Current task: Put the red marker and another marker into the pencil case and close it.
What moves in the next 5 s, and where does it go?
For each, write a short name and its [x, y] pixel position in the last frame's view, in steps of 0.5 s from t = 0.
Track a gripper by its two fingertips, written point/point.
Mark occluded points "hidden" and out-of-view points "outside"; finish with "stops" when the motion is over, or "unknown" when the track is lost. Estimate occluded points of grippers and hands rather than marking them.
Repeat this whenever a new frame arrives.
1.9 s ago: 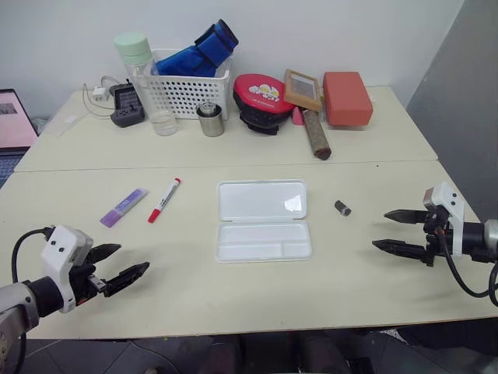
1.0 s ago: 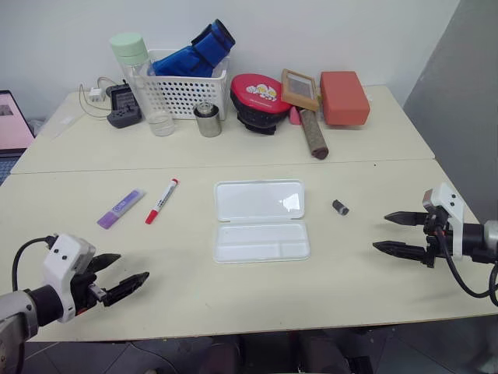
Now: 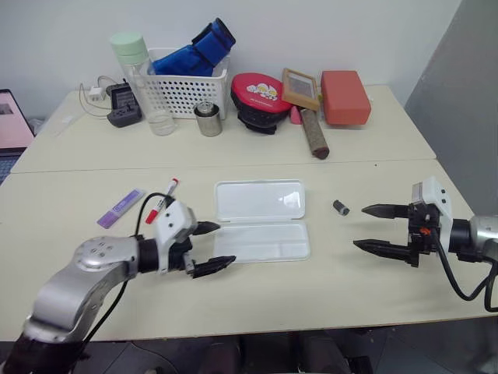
red and white marker: [162, 201] [162, 201] [162, 201] [162, 201] [162, 201] [162, 201] [162, 201] [162, 201] [164, 200] [160, 200] [142, 198]
left gripper: [220, 226]/[236, 257] [255, 242]/[261, 277] [257, 252]/[260, 266] [259, 254]/[262, 259] [257, 253]/[259, 258] [255, 253]/[257, 258] [254, 250]/[256, 259] [246, 233]/[250, 255] [185, 192]/[206, 209] [164, 185]/[191, 194] [163, 196]/[180, 199]
right gripper: [361, 210]/[352, 242] [349, 212]/[341, 248] [350, 212]/[341, 248] [349, 210]/[341, 249] [349, 211]/[341, 250] [348, 212]/[341, 251] [348, 212]/[341, 252] [344, 208]/[337, 248] [327, 191]/[320, 233] [315, 182]/[310, 223] [317, 181]/[310, 222]

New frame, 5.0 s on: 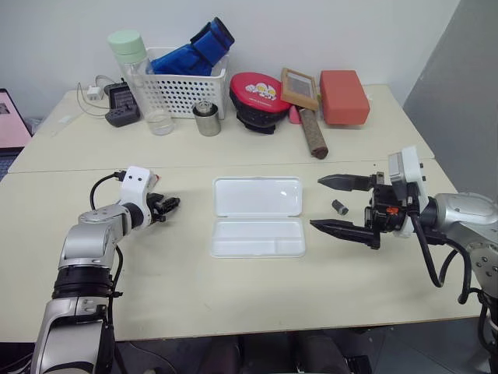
red and white marker: [142, 198] [139, 197] [137, 196] [136, 196] [139, 197] [145, 199] [150, 201] [157, 194] [233, 176] [249, 217] [262, 225]
left gripper: [163, 196]/[180, 199] [157, 182]/[174, 186] [135, 195]/[166, 200] [133, 192]/[166, 196] [132, 198]/[165, 203] [142, 201]/[163, 205] [149, 202]/[159, 204] [157, 196]/[163, 197] [227, 175]/[233, 183] [242, 212]/[244, 221] [254, 221]/[257, 229]
right gripper: [317, 181]/[310, 222] [317, 181]/[310, 222] [317, 181]/[310, 222] [317, 181]/[310, 222] [317, 181]/[310, 222] [318, 180]/[310, 221] [320, 177]/[313, 219] [321, 177]/[315, 221] [334, 171]/[324, 216] [342, 174]/[328, 218] [342, 174]/[328, 218]

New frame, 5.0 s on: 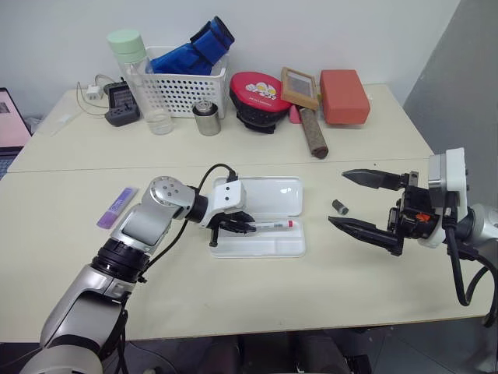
purple highlighter: [117, 207] [117, 207] [118, 207] [119, 207] [122, 207] [124, 208] [126, 209] [193, 216] [243, 228] [235, 241] [239, 241]
left gripper: [254, 221]/[257, 229] [261, 213]/[264, 234] [252, 198]/[259, 228] [132, 182]/[160, 198] [112, 187]/[139, 197] [116, 197]/[137, 205] [121, 206]/[135, 211] [189, 211]/[199, 222] [240, 221]/[245, 238] [233, 234]/[236, 249] [238, 233]/[238, 249]
right gripper: [342, 174]/[328, 218] [342, 174]/[328, 218] [338, 174]/[325, 218] [322, 172]/[314, 218] [319, 171]/[311, 217] [319, 171]/[311, 216] [319, 170]/[310, 215] [327, 168]/[318, 213] [335, 166]/[325, 212] stops

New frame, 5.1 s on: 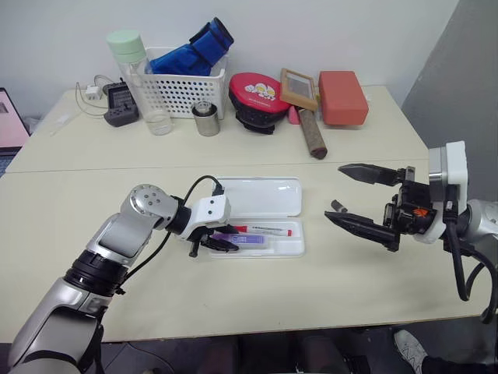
small dark gray eraser: [341, 207] [341, 207] [341, 207] [341, 207] [338, 207] [319, 220] [295, 238] [291, 242] [288, 242] [286, 249] [284, 249]
left gripper: [239, 232]/[239, 249] [240, 227]/[238, 259] [256, 204]/[260, 238] [293, 172]/[307, 208] [294, 172]/[310, 208] [275, 185]/[285, 222] [252, 205]/[257, 243] [253, 207]/[258, 246] [253, 209]/[258, 248] [253, 207]/[258, 246] [227, 185]/[241, 220]
right gripper: [338, 168]/[324, 213] [337, 170]/[324, 215] [342, 167]/[327, 207] [356, 199]/[335, 213] [344, 203]/[334, 211] [322, 217]/[317, 225] [298, 233]/[295, 243] [293, 236]/[291, 246] [291, 238]/[288, 248] [286, 226]/[284, 256] [288, 149]/[278, 175]

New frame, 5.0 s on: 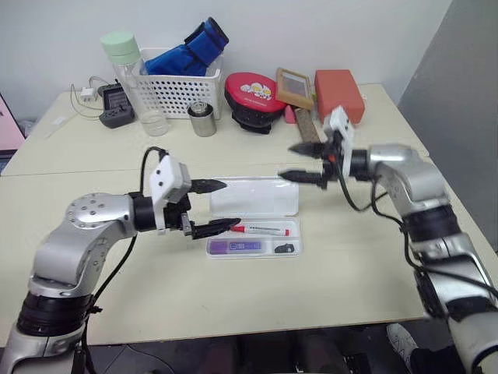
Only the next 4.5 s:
white plastic pencil case: [254, 217] [254, 217] [254, 218] [254, 218] [254, 221] [254, 231] [254, 242] stops
small dark gray eraser: [284, 249] [284, 249] [284, 250] [284, 251] [283, 255] [283, 257] [282, 262] hidden hidden hidden
left gripper: [227, 185]/[241, 220] [213, 180]/[231, 213] [208, 178]/[228, 210] [209, 178]/[229, 210] [209, 178]/[230, 211] [210, 185]/[228, 221] [211, 197]/[226, 235] [212, 198]/[226, 236] [199, 187]/[218, 218] [177, 168]/[205, 188]
right gripper: [288, 149]/[278, 175] [282, 158]/[277, 170] [279, 164]/[277, 168] [278, 172]/[275, 176] [268, 175]/[267, 179] [267, 197]/[265, 201] [265, 224]/[264, 228] [262, 238]/[261, 242] [274, 211]/[274, 215] [296, 168]/[295, 172]

